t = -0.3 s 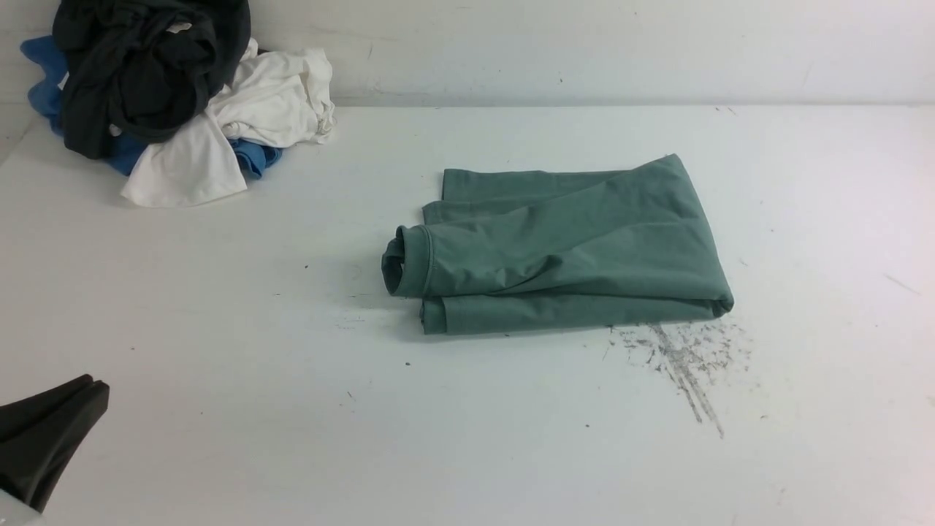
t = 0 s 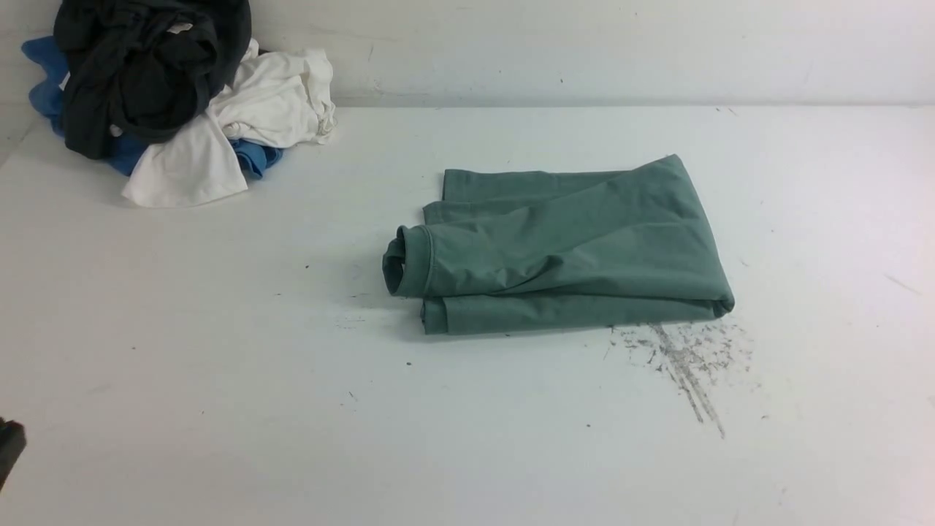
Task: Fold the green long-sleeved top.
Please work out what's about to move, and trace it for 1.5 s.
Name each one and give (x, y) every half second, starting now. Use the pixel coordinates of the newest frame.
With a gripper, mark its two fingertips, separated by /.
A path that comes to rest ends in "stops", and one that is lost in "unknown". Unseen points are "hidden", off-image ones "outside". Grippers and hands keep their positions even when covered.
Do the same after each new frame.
robot's left gripper: (20, 435)/(20, 435) outside stops

